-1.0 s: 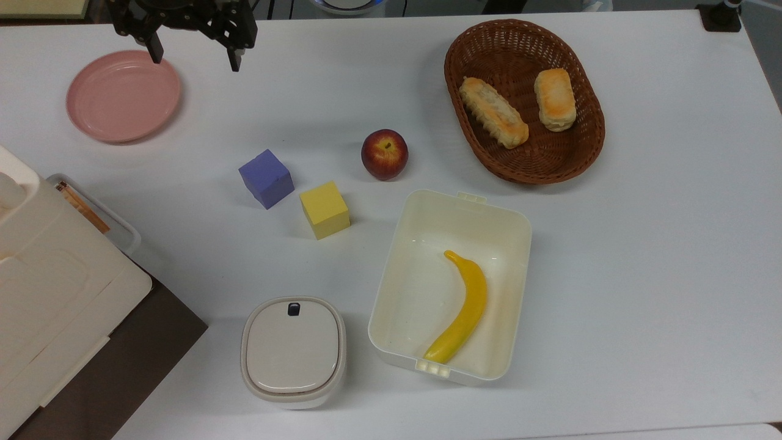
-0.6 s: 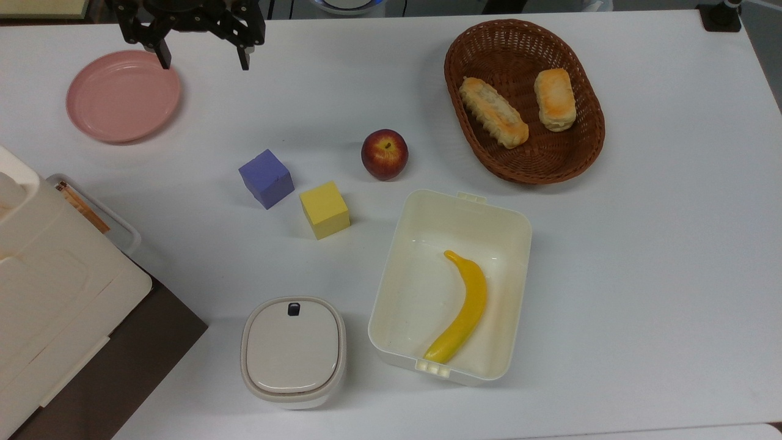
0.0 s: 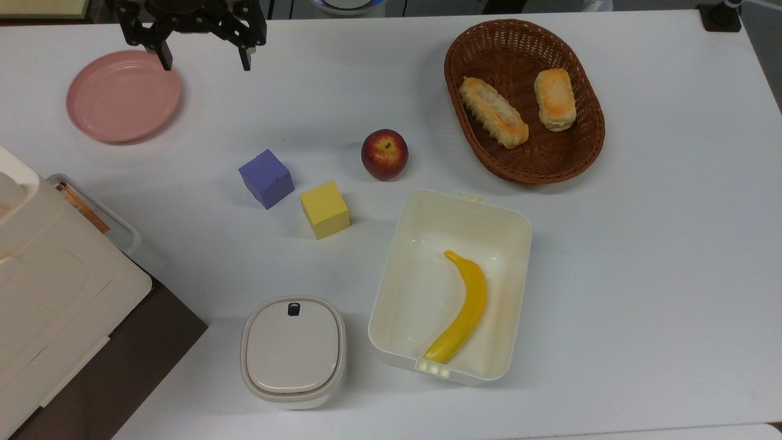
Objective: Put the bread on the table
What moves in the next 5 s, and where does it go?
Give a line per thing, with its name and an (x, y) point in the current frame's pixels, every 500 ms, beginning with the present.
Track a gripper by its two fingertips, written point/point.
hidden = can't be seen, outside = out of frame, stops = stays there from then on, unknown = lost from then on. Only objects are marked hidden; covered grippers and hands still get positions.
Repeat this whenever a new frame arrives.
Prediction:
gripper: (174, 64)/(246, 65) (175, 65)/(247, 66) (175, 65)/(247, 66) (174, 64)/(247, 65) (175, 64)/(247, 65) (192, 67)/(263, 66) (269, 55)/(335, 46) (376, 44)/(432, 22) (444, 52)/(493, 25) (491, 74)/(541, 54) (516, 98)/(563, 86)

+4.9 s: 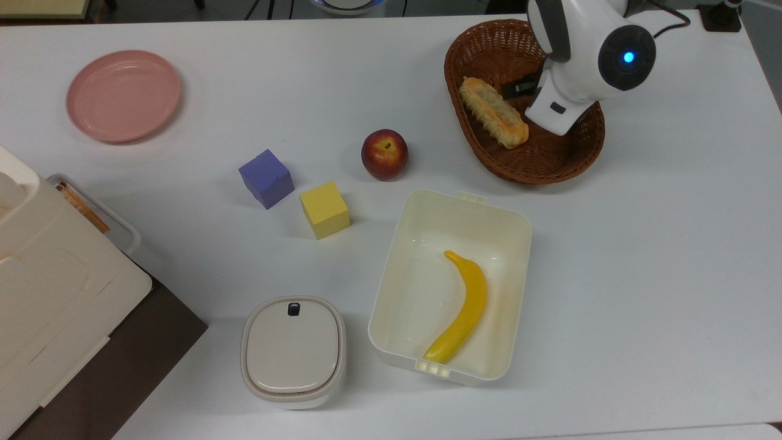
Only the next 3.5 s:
short golden bread roll: hidden (555, 99) (552, 96) (546, 66) (461, 62) (349, 74) (302, 100) (297, 117)
gripper: (514, 96)/(561, 83) (525, 106)/(569, 96) (544, 103)/(552, 101) (538, 64)/(544, 63) (452, 49)/(457, 48) (342, 59)/(347, 58) (265, 64)/(308, 57) (214, 74)/(280, 70)

